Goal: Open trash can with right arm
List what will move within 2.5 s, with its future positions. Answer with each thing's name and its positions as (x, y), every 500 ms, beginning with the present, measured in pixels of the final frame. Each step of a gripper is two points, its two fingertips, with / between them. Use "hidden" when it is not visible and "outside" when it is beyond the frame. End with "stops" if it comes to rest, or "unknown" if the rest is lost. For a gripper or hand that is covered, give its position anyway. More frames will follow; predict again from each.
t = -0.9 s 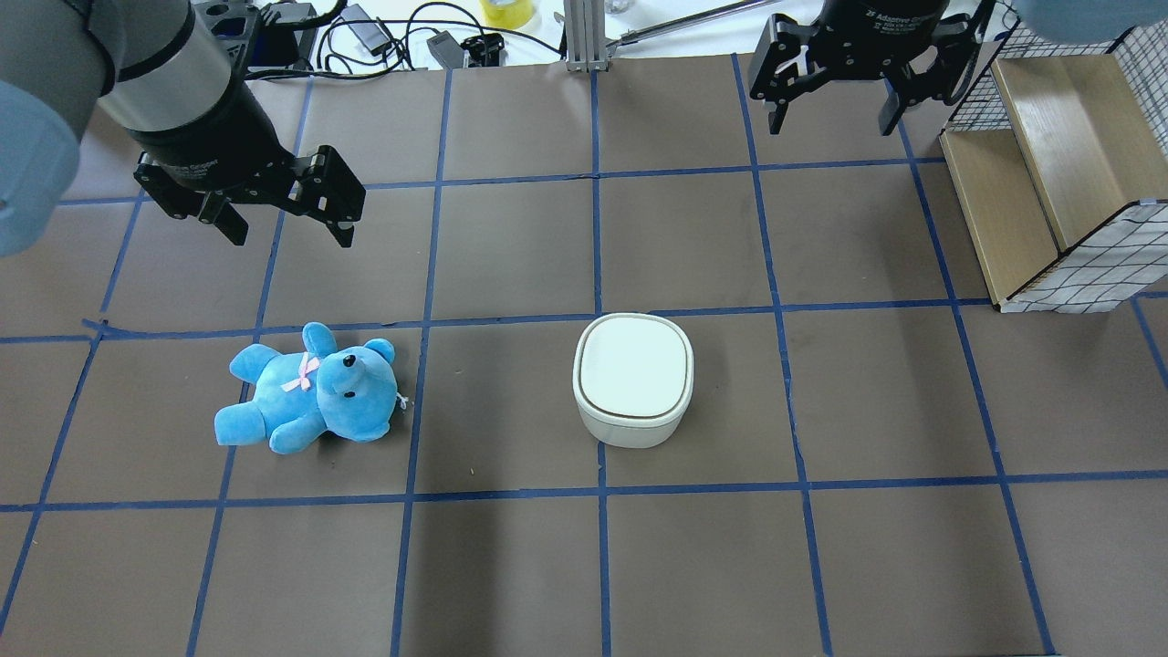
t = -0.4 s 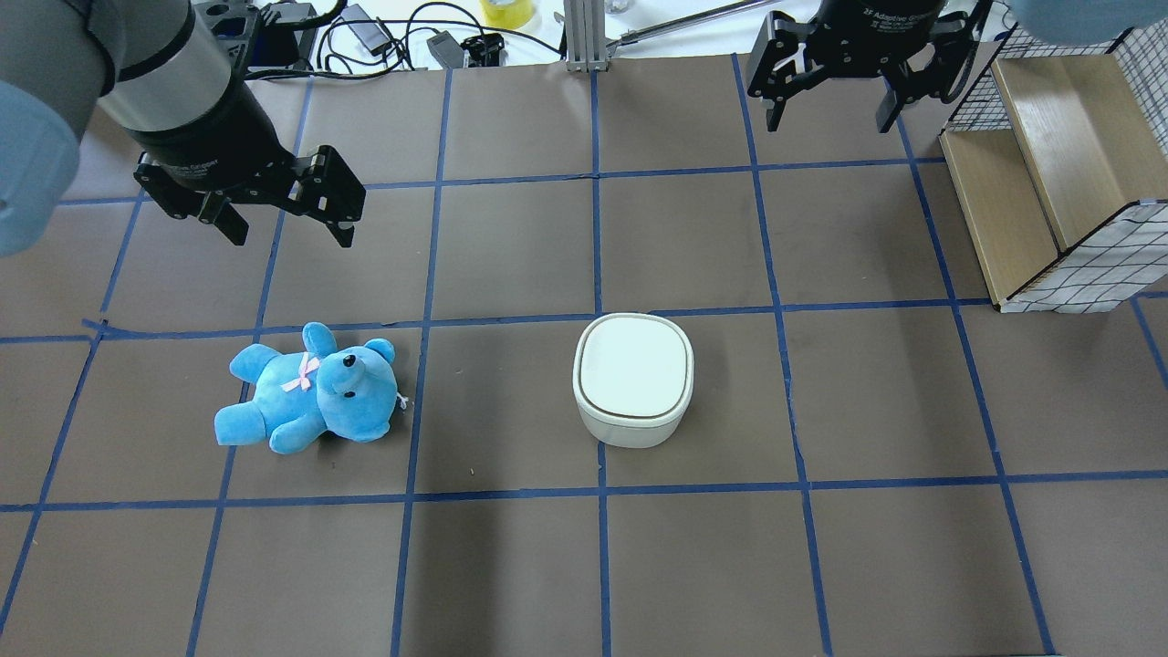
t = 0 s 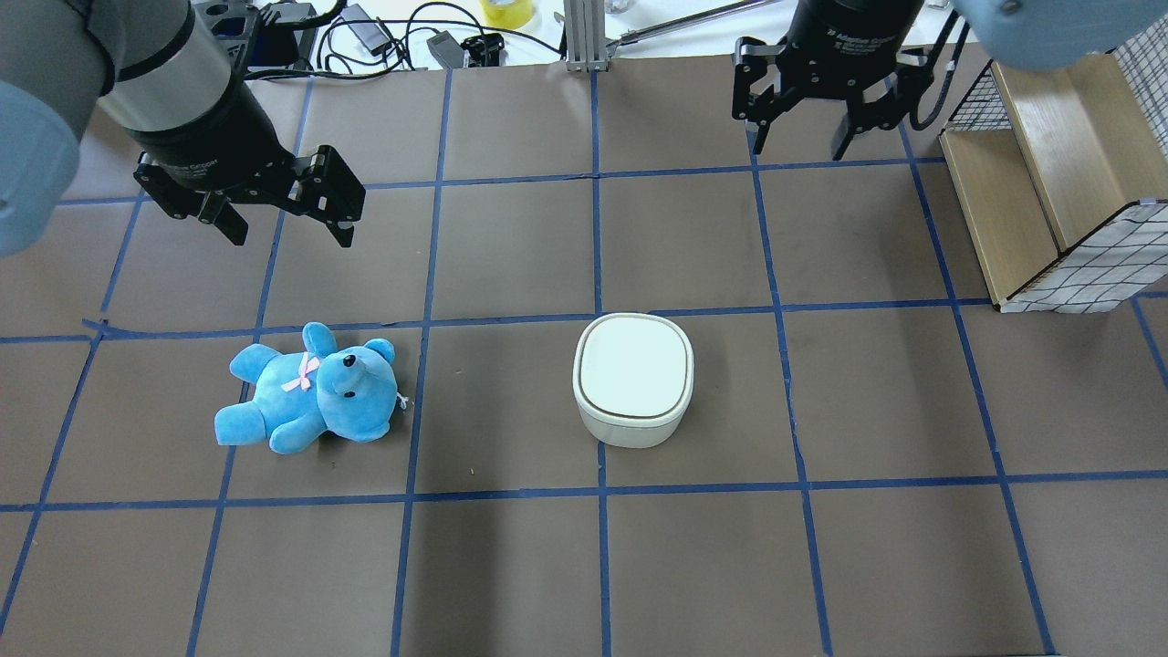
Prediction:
robot's right gripper: (753, 144)/(843, 151) (674, 234)/(684, 236) (658, 328)/(658, 328) (665, 370)/(665, 370) (658, 357)/(670, 358) (685, 231)/(769, 240)

